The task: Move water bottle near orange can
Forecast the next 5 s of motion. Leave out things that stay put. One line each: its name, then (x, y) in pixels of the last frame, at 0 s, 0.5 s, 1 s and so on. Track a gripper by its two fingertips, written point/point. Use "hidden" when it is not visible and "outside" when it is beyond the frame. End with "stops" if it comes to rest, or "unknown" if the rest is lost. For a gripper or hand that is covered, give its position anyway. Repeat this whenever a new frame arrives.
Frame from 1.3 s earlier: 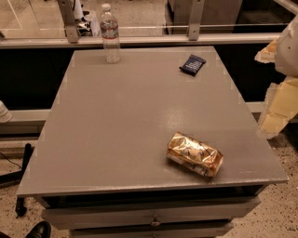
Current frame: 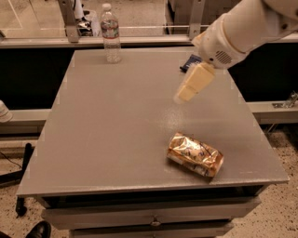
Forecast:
robot gripper with yellow fingers: (178, 100)/(193, 42) (170, 92)/(189, 38) (162, 83)/(186, 35) (150, 71)/(177, 29) (129, 55)/(157, 20) (119, 49)/(147, 16) (108, 43)/(137, 11) (101, 39)/(130, 8) (99, 36)/(123, 9) (98, 32)/(116, 12) (102, 27)/(111, 17)

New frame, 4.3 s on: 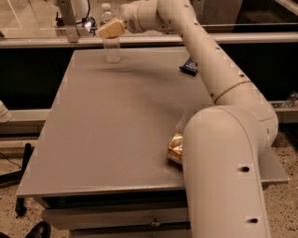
clear plastic water bottle: (111, 35) (112, 34) (119, 35) (132, 38) (156, 40) (172, 56) (188, 72) (199, 84) (199, 90) stops
robot gripper with yellow fingers: (97, 33)/(118, 10) (101, 29)/(113, 15) (110, 28)/(118, 18) (125, 30)/(134, 19) (149, 32)/(158, 20) (164, 48)/(175, 34) (180, 65)/(191, 49) (190, 77)/(202, 61) (190, 83)/(203, 66) (190, 86)/(204, 69) (190, 93)/(211, 65)

